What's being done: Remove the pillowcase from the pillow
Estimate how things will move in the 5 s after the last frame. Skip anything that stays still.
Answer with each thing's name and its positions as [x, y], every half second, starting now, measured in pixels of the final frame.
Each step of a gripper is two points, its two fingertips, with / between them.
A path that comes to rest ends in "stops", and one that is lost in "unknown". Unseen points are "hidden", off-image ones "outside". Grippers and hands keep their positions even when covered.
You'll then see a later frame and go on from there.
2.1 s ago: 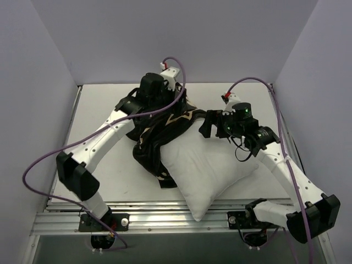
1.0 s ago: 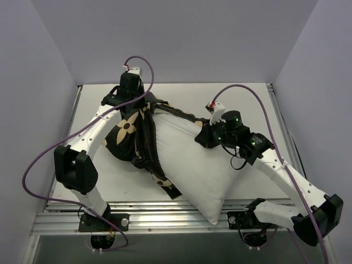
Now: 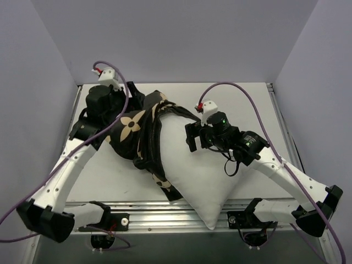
white pillow: [184, 155] [184, 155] [185, 152] [187, 148] [192, 148] [200, 152] [204, 157] [194, 166] [190, 172] [190, 172] [172, 179]
black pillowcase with tan flowers: [144, 134] [145, 134] [148, 131] [151, 129] [154, 130] [158, 130] [161, 126] [155, 126] [156, 129] [157, 129] [143, 132]
robot's left gripper: [124, 99]/[144, 97] [119, 151]/[137, 149] [124, 157]/[141, 154] [139, 154]/[155, 153] [145, 149]/[146, 149] [127, 131]/[128, 131] [134, 117]/[134, 117] [120, 135]/[131, 131] [155, 98]/[173, 105] [184, 118]/[186, 119] [166, 121]/[166, 121]
robot's right gripper: [187, 141]/[205, 132] [167, 168]/[183, 151] [173, 171]/[184, 159] [181, 157]/[181, 156] [188, 149]/[188, 149] [211, 142]/[211, 142] [212, 145]/[212, 145] [183, 167]/[192, 157] [209, 130]/[224, 130] [197, 141]/[210, 142] [177, 151]/[188, 147]

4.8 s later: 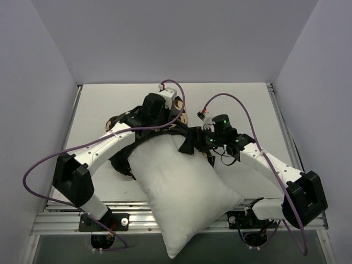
white pillow: [174, 178] [168, 179] [188, 166] [166, 136] [159, 125] [160, 132] [163, 157] [169, 167] [171, 173] [171, 173] [178, 161]
black pillowcase with tan flowers: [145, 132] [139, 133] [141, 128] [120, 133] [110, 135] [108, 132] [118, 129] [118, 137] [119, 136] [119, 135] [122, 137]
robot's left gripper: [169, 120]/[170, 120] [160, 119]/[160, 119] [139, 100]/[139, 100] [108, 96]/[108, 96] [121, 100]/[130, 98] [127, 108]/[144, 105] [145, 125]/[162, 126] [141, 131]/[159, 134] [140, 148]/[156, 146] [141, 149]/[155, 146] [128, 120]/[147, 119]
robot's right gripper: [179, 150]/[192, 147] [176, 152]/[176, 152] [189, 145]/[189, 145] [209, 144]/[209, 144] [186, 149]/[200, 141] [180, 136]/[194, 131] [175, 184]/[184, 173] [186, 132]/[199, 130] [167, 141]/[178, 139] [167, 144]/[167, 144] [168, 134]/[168, 134]

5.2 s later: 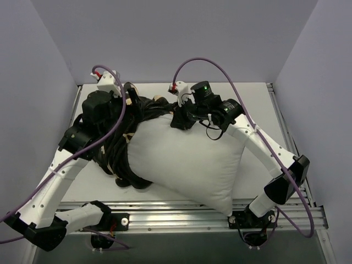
white pillow: [180, 157] [175, 166] [173, 167] [178, 162] [192, 153] [196, 145] [212, 135] [228, 122] [235, 118] [239, 122] [242, 122]
black pillowcase with tan flowers: [123, 137] [118, 148] [119, 148] [120, 144] [131, 138] [133, 149] [117, 130] [95, 117] [106, 133] [130, 153] [130, 153]
robot's left gripper: [121, 105]/[142, 104] [131, 112]/[151, 112] [133, 114]/[149, 115] [117, 100]/[117, 100] [108, 97]/[108, 97] [107, 121]/[107, 121] [95, 93]/[96, 93] [97, 59]/[99, 59] [153, 156]/[154, 157] [166, 140]/[185, 147] [80, 109]/[107, 108]
robot's right gripper: [171, 125]/[171, 125] [169, 140]/[169, 139] [166, 142]/[166, 142] [176, 145]/[177, 145] [202, 145]/[202, 145] [216, 140]/[216, 140] [219, 120]/[220, 120] [232, 92]/[232, 92] [252, 100]/[253, 100] [251, 90]/[268, 99] [295, 82]/[322, 94]

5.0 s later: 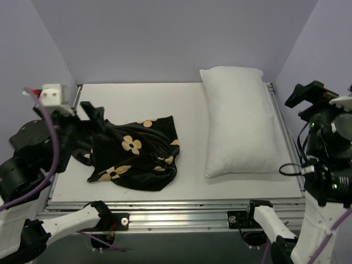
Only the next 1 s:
robot's left gripper: [73, 110]/[101, 109] outside/[28, 140] [4, 159]/[33, 150]
robot's right gripper: [298, 85]/[326, 98] [317, 119]/[349, 131] [310, 124]/[341, 135]

